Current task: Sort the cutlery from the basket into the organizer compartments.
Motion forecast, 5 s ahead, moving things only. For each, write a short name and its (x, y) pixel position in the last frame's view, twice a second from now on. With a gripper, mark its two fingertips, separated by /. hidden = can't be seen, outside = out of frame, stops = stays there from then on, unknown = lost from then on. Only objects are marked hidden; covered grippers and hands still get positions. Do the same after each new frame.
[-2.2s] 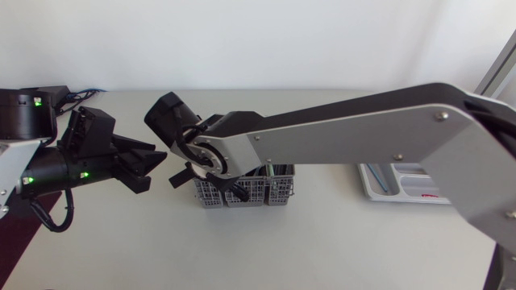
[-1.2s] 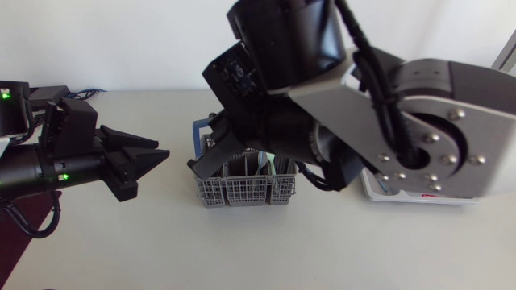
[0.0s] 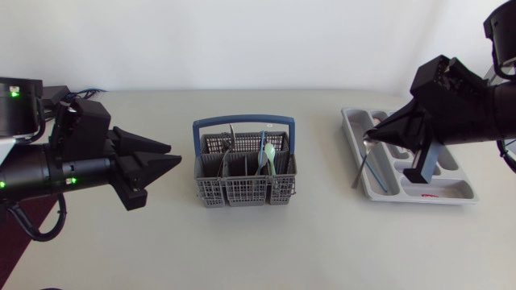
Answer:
small metal spoon: (363, 161) (402, 168) (433, 167) (441, 174) (436, 182) (431, 189) (428, 193) (428, 193) hidden hidden hidden
robot's left gripper: (173, 155)/(183, 167) (176, 156)/(187, 168) (181, 155)/(192, 168) (186, 158)/(197, 171) (189, 158)/(199, 171) (189, 158)/(200, 172) (196, 155)/(207, 168) (203, 150)/(215, 163) (194, 147)/(206, 158) stops
robot's right gripper: (368, 138)/(368, 137) (402, 147)/(403, 147) (426, 154)/(426, 154) (438, 164)/(438, 164) (426, 184)/(426, 183) (417, 173)/(412, 160) (393, 134)/(397, 114) (320, 151)/(328, 129) (251, 160)/(263, 139) (228, 149)/(243, 135) (221, 150)/(235, 139)

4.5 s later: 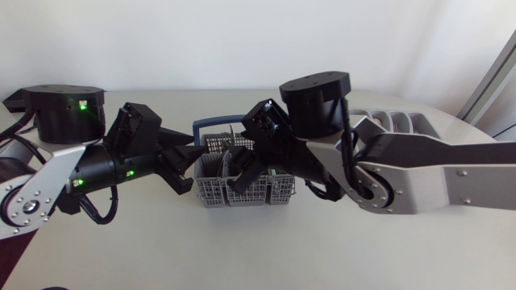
gray cutlery basket with blue handle: (245, 164) (245, 164) (245, 164) (245, 164) (248, 163) (248, 166) (246, 169) (243, 173) (240, 175) (242, 178) (245, 180)
metal fork: (226, 155) hidden hidden hidden (227, 155) (225, 160) (223, 164) (219, 167) (216, 170) (216, 174) (218, 177)
robot's left gripper: (195, 145)/(207, 155) (195, 147)/(205, 156) (194, 150)/(204, 159) (194, 151)/(204, 161) (194, 154)/(204, 164) (193, 155)/(203, 165) (193, 153)/(203, 163) (193, 153)/(203, 162) (194, 153)/(204, 163) (200, 163)/(210, 172) (202, 166)/(213, 175)
robot's right gripper: (228, 149)/(243, 135) (221, 150)/(235, 139) (221, 143)/(235, 134) (226, 140)/(233, 136) (232, 135)/(232, 135) (231, 143)/(231, 143) (228, 147)/(228, 147) (225, 152)/(225, 152) (222, 174)/(229, 166) (234, 172)/(248, 155) (265, 158)/(282, 141)

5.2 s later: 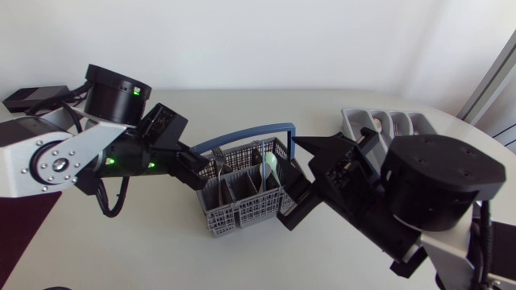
gray cutlery basket with blue handle: (246, 181) (246, 181) (246, 181) (238, 174) (233, 170) (231, 168) (231, 167) (232, 166) (233, 167) (235, 170) (237, 172)
metal fork: (219, 178) (219, 178) (219, 178) (212, 166) (210, 160) (209, 158) (209, 157) (210, 157) (211, 158) (215, 163) (218, 163)
blue chopstick: (264, 172) (264, 172) (264, 172) (254, 168) (248, 165) (247, 164) (247, 164) (248, 163) (250, 164) (252, 165) (253, 166)
robot's left gripper: (196, 159)/(208, 168) (172, 164)/(184, 177) (200, 181)/(209, 192) (192, 173)/(201, 182) (191, 160)/(199, 168) (203, 160)/(212, 168) (206, 152)/(215, 158) (212, 154)/(216, 157) (210, 158)/(211, 158) (215, 166)/(216, 166) (220, 174)/(220, 174)
robot's right gripper: (276, 156)/(293, 139) (291, 157)/(309, 141) (295, 156)/(313, 140) (292, 160)/(309, 144) (290, 163)/(307, 148) stops

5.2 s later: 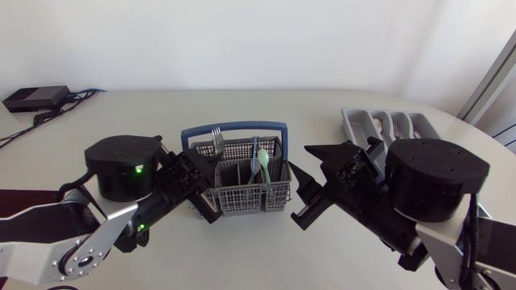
metal fork: (218, 162) (208, 136) (211, 126) (226, 135) (245, 153) (256, 168) (260, 177) (278, 161) (296, 145) (358, 105) (400, 100)
robot's left gripper: (218, 164)/(218, 164) (210, 140)/(210, 140) (214, 122)/(214, 122) (236, 131)/(236, 132) (254, 149)/(254, 149) (268, 169)/(268, 169) (271, 176)/(271, 176) (271, 174)/(274, 186) (247, 160)/(264, 201) (218, 147)/(242, 183) (212, 143)/(239, 180)
robot's right gripper: (288, 164)/(305, 148) (287, 165)/(304, 149) (263, 152)/(278, 135) (241, 176)/(252, 158) (260, 193)/(265, 176) (258, 214)/(260, 194) (248, 228)/(248, 215) (246, 224)/(246, 224) (276, 187)/(276, 187) (354, 127)/(354, 127) (402, 121)/(402, 121)

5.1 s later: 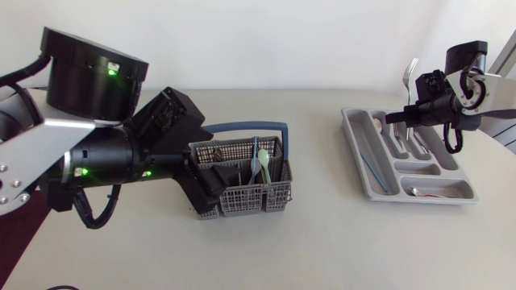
metal fork: (409, 99) (419, 115) (419, 131) (418, 138) (419, 139) hidden hidden hidden hidden hidden hidden
robot's left gripper: (212, 143)/(240, 181) (215, 147)/(242, 187) (216, 148)/(243, 188) (217, 148)/(244, 189) (212, 145)/(240, 185) (215, 143)/(243, 182) (231, 159)/(257, 188) (232, 146)/(259, 167) (233, 144)/(259, 161) (241, 139)/(258, 148) (241, 148)/(251, 154)
robot's right gripper: (405, 121)/(405, 121) (419, 135)/(419, 135) (412, 141)/(412, 141) (401, 146)/(405, 146) (410, 120)/(424, 119) (370, 110)/(387, 104) (348, 133)/(366, 125) (347, 136)/(365, 128) (346, 138)/(364, 130) stops

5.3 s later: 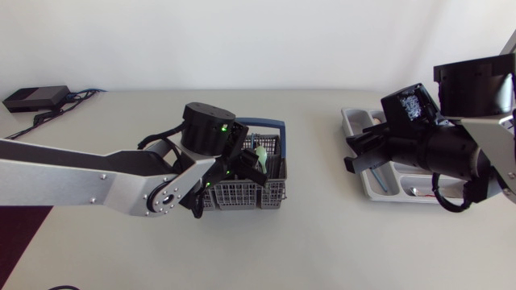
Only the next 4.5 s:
blue chopstick: (251, 162) (251, 162) (250, 162) (249, 162) hidden hidden hidden (280, 126) (278, 131) (275, 137)
robot's left gripper: (242, 150)/(253, 156) (245, 143)/(257, 149) (247, 144)/(258, 150) (256, 145)/(257, 146) (263, 159)/(263, 159) (256, 116)/(256, 116) (265, 77)/(265, 77) (289, 93)/(289, 93) (288, 96)/(288, 96) (271, 75)/(284, 74)
robot's right gripper: (345, 142)/(363, 134) (345, 142)/(363, 134) (345, 142)/(362, 134) (344, 144)/(361, 136) (342, 144)/(359, 136) (326, 146)/(343, 135) (299, 144)/(312, 130) (277, 149)/(288, 136) (267, 152)/(270, 147) (267, 159)/(267, 158)

